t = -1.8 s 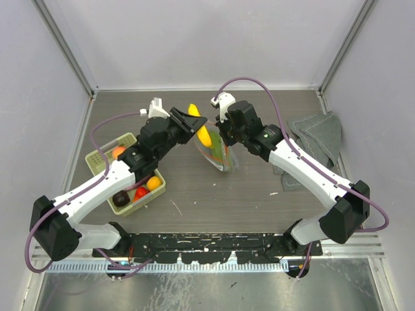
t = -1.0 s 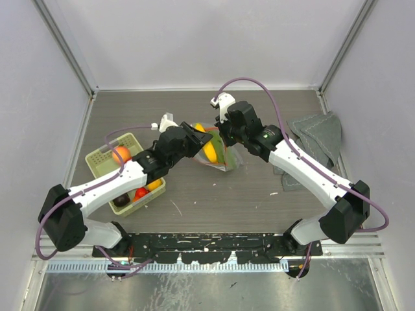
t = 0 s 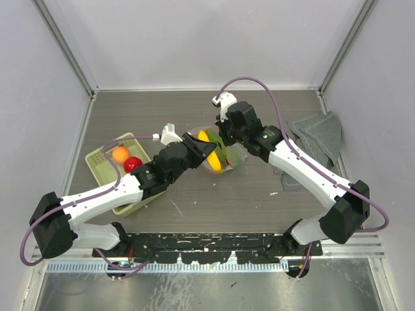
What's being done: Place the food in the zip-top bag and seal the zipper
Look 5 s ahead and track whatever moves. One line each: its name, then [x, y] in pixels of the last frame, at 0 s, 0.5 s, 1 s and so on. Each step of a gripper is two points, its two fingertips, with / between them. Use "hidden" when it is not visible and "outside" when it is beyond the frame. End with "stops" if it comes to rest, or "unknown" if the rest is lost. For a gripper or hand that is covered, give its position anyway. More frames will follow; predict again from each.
yellow banana: [210, 150] [212, 154] [207, 153] [197, 147] [197, 150] [197, 151] [199, 150] [200, 150] [197, 149] [209, 145] [215, 147]
clear zip-top bag with orange zipper: [220, 150] [220, 151] [217, 150] [209, 149] [209, 150] [209, 150] [209, 150] [210, 149] [210, 145] [219, 143] [225, 145]
green leafy vegetable: [224, 148] [225, 148] [221, 148] [213, 154] [213, 153] [213, 153] [214, 152] [215, 152] [211, 157] [222, 153] [227, 150]
robot's left gripper: [210, 150]/[215, 145] [214, 153]/[219, 148] [204, 151]/[209, 145] [193, 143]/[198, 137] [194, 144]/[199, 138] [188, 148]/[199, 137] [173, 152]/[188, 143] [186, 160]/[194, 156] [194, 143]/[195, 143] [203, 139]/[204, 138] [203, 141]/[206, 140]
robot's right gripper: [221, 134]/[221, 134] [220, 134]/[221, 134] [220, 134]/[220, 134] [214, 134]/[215, 133] [212, 133]/[212, 133] [212, 134]/[212, 133] [213, 133]/[213, 133] [213, 134]/[214, 134] [222, 129]/[222, 129] [236, 126]/[236, 126] [239, 127]/[239, 127]

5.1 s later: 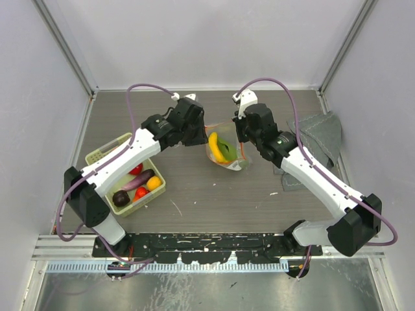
purple eggplant: [138, 180] [138, 180] [138, 180] [139, 180] [144, 176] [150, 168] [150, 169] [150, 170] [149, 170] [147, 167] [163, 159]
red apple: [134, 167] [134, 167] [134, 167] [135, 167] [138, 162] [139, 153] hidden hidden [132, 157] hidden [132, 160]
orange peach: hidden hidden hidden hidden [124, 157] [120, 155] [121, 155] [121, 160] [117, 169] stops
light green basket: [125, 174] [125, 174] [125, 174] [127, 174] [132, 171] [137, 167] stops
small yellow-orange citrus: [154, 183] [154, 183] [154, 183] [155, 182] [161, 174] [167, 160] stops
small red-orange fruit: [141, 194] [141, 194] [141, 194] [142, 193] [151, 186] [162, 175] [162, 175] [163, 174] stops
dark purple plum: [121, 198] [121, 198] [121, 198] [123, 198] [134, 194] [149, 186] [149, 186] [154, 187] [159, 186] stops
robot's left gripper: [200, 141]/[207, 140] [174, 147]/[188, 143] [140, 168]/[159, 161] [133, 179]/[153, 174] [140, 169]/[159, 163] [140, 160]/[158, 152] [142, 170]/[157, 164] [146, 173]/[158, 168] [145, 172]/[154, 168] [143, 166]/[152, 162] [162, 158]/[170, 154]
robot's right gripper: [238, 127]/[239, 127] [236, 128]/[236, 128] [236, 128]/[236, 128] [235, 128]/[236, 128] [235, 128]/[235, 128] [234, 128]/[235, 128] [234, 128]/[234, 128] [234, 128]/[234, 128] [233, 128]/[233, 128] [232, 129]/[232, 129] [229, 129]/[229, 129]

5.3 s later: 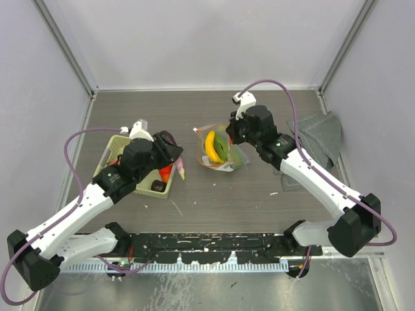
yellow banana: [211, 147] [209, 147] [209, 148] [209, 148] hidden hidden [206, 150] [205, 151] [206, 154] [207, 158] [205, 158]
green leafy vegetable: [225, 150] [225, 154] [225, 156] [224, 157] [226, 157] [227, 158] [226, 158] [225, 159] [223, 164] [221, 168] [219, 169]
purple eggplant: [174, 153] [186, 133] [197, 138] [207, 143] [211, 145] [214, 147] [212, 148] [212, 149] [214, 150] stops
robot's left gripper: [172, 152]/[180, 148] [185, 132]/[191, 128] [200, 133]/[207, 130] [206, 143]/[213, 140] [209, 151]/[217, 147] [205, 154]/[219, 148] [187, 153]/[204, 149] [179, 158]/[192, 153] [193, 155]/[194, 155] [208, 136]/[209, 136] [211, 147]/[211, 147]
robot's right gripper: [228, 130]/[228, 129] [223, 130]/[224, 130] [220, 131]/[220, 131] [219, 130]/[220, 130] [219, 130]/[219, 130] [219, 131]/[220, 130] [220, 130]/[220, 130] [220, 130]/[220, 130] [224, 134]/[225, 134] [243, 132]/[243, 131] [243, 141]/[243, 140]

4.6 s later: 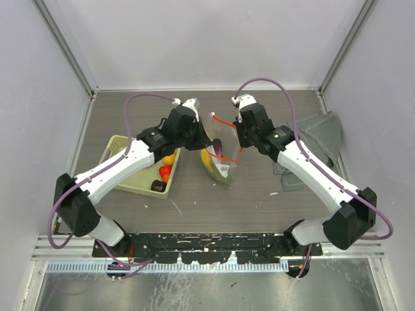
yellow banana: [207, 159] [204, 157] [216, 153] [225, 150] stops
clear zip-top bag with orange zipper: [220, 149] [220, 149] [229, 151] [235, 152] stops
green leafy vegetable: [220, 170] [219, 169] [234, 162] [245, 157] stops
purple eggplant: [217, 152] [215, 151] [225, 149] [233, 148] stops
red apple: hidden [145, 159] [145, 159] [145, 159] [145, 159] hidden [145, 159] [145, 157] [145, 154] [163, 152] [192, 151]
robot's left gripper: [210, 143]/[210, 143] [207, 144]/[208, 144] [203, 141]/[204, 141] [201, 143]/[207, 142] [172, 150]/[187, 148] [138, 165]/[159, 157] [131, 164]/[152, 155] [134, 164]/[153, 154] [136, 159]/[152, 151] [156, 154]/[173, 149] [189, 152]/[205, 154]
robot's right gripper: [242, 137]/[243, 137] [244, 137]/[244, 137] [249, 129]/[249, 129] [247, 131]/[248, 131] [246, 131]/[247, 131] [244, 134]/[244, 134] [243, 134]/[243, 134] [241, 135]/[241, 135] [240, 136]/[240, 136] [238, 136]/[239, 136] [236, 137]/[237, 137]

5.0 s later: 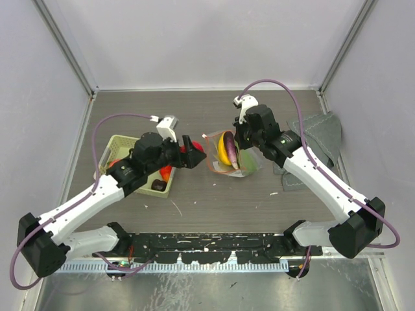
red apple: [193, 151] [220, 156] [226, 153] [227, 155] [227, 160] [221, 161] stops
robot's left gripper: [189, 152]/[204, 154] [216, 154]/[230, 163] [224, 148]/[237, 159] [229, 151]/[243, 160] [227, 151]/[244, 162] [219, 146]/[237, 157] [195, 145]/[216, 153] [158, 157]/[182, 156] [129, 169]/[152, 161] [107, 173]/[128, 161] [108, 174]/[127, 162]

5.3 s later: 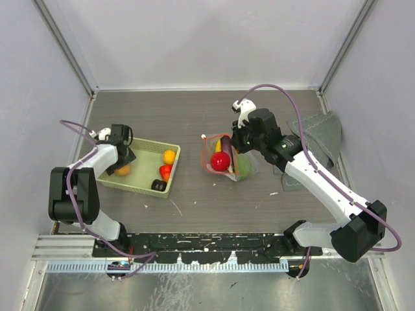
orange peach: [121, 167] [134, 160] [153, 153] [186, 156] [209, 155] [222, 152] [231, 157] [236, 163] stops
robot's left gripper: [112, 171]/[126, 162] [116, 163]/[130, 154] [145, 153]/[160, 146] [180, 153]/[194, 155] [208, 155]/[221, 161] [217, 148]/[230, 155] [223, 151]/[238, 159] [217, 148]/[236, 158] [194, 153]/[215, 157] [190, 166]/[205, 165] [205, 164]/[205, 164]

